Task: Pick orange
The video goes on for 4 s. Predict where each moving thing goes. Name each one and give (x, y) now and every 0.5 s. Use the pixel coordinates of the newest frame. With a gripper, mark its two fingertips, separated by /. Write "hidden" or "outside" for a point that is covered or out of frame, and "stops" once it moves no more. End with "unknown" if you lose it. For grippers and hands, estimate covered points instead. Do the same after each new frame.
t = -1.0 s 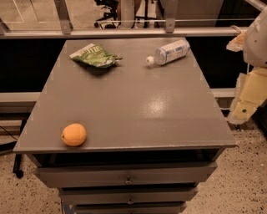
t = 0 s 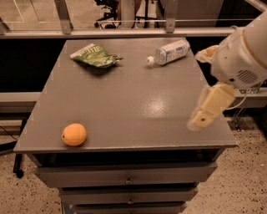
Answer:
orange: (74, 135) (74, 135) (74, 135) (74, 135) (74, 135) (74, 135) (74, 135) (75, 132) (77, 129)
robot gripper: (197, 56)/(191, 127) (142, 66)/(133, 140) (120, 72)/(109, 148) (113, 80)/(100, 153) (101, 93)/(87, 159) (91, 102)/(76, 162) (83, 108)/(68, 161) (73, 114)/(63, 143) (71, 115)/(64, 135)

